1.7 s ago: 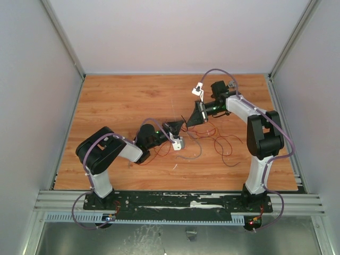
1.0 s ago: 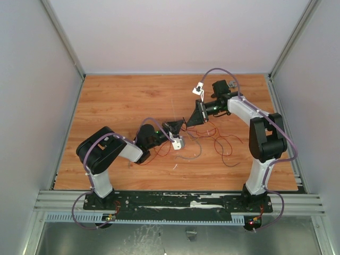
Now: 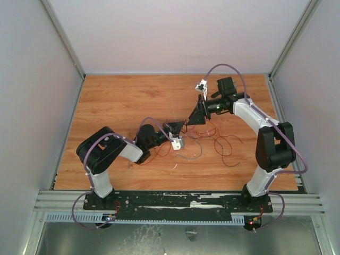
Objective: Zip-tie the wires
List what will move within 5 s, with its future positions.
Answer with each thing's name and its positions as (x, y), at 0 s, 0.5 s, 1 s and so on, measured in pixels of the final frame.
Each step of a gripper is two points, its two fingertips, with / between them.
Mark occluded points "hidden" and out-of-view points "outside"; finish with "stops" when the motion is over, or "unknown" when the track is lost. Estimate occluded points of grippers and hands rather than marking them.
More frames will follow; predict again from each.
black zip tie: (185, 127) (185, 128) (185, 127) (185, 124) (187, 122) (188, 120) (186, 117) stops
left gripper: (185, 121)/(185, 122) (185, 121)/(185, 123) (185, 121)/(185, 122) (183, 120)/(183, 123) (175, 116)/(179, 121) (168, 110)/(175, 116) (173, 116)/(181, 123) (178, 116)/(185, 122) (183, 110)/(188, 116) (182, 107)/(187, 112) (184, 108)/(187, 111)
right gripper: (189, 118)/(188, 125) (185, 121)/(186, 125) (183, 121)/(184, 123) (182, 117)/(184, 119) (184, 115)/(185, 117) (186, 113)/(187, 115) (184, 109)/(185, 112) stops

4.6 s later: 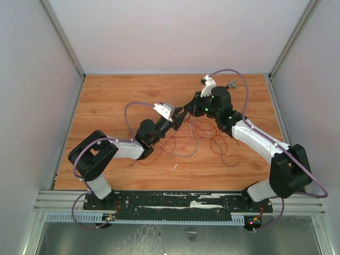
black zip tie: (187, 115) (187, 114) (186, 114) (185, 113) (184, 113) (183, 113) (183, 111) (183, 111) (183, 110) (183, 109) (183, 107)
left gripper: (183, 107)/(188, 112) (184, 108)/(187, 111) (185, 108)/(186, 110) (184, 109)/(185, 110) (182, 111)/(183, 112) (181, 114)/(182, 115) (180, 115)/(181, 116) (180, 115)/(181, 117) stops
right gripper: (184, 107)/(185, 109) (184, 107)/(185, 109) (184, 107)/(185, 109) (183, 107)/(184, 109) (182, 104)/(184, 106) (184, 100)/(185, 103) (185, 98)/(186, 100) (186, 97)/(187, 100) (186, 97)/(187, 99) (186, 95)/(187, 97) (187, 92)/(188, 94)

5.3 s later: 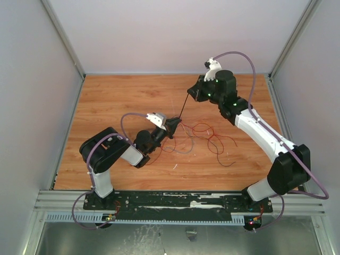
black zip tie: (183, 106) (184, 106) (186, 109) (188, 96) (185, 97) (185, 96) (183, 92) (177, 91) (171, 89) (166, 87) (166, 88)
bundle of red and grey wires: (188, 139) (187, 139) (188, 140) (186, 138) (182, 137) (181, 136) stops
left gripper: (180, 117)/(181, 119) (179, 118)/(180, 120) (179, 120)/(180, 122) (178, 110)/(179, 112) (176, 113)/(177, 115) (177, 112)/(178, 114) (175, 109)/(176, 112) (171, 109)/(172, 111) (166, 107)/(167, 110) (161, 106)/(162, 109) (161, 107)/(161, 109)
right gripper: (187, 91)/(188, 93) (188, 88)/(191, 92) (190, 87)/(200, 100) (206, 104)/(193, 120) (186, 113)/(179, 134) (180, 113)/(173, 126) (178, 116)/(176, 120) (184, 115)/(184, 116) (195, 115)/(194, 116) (198, 115)/(196, 118) (196, 114)/(191, 121)

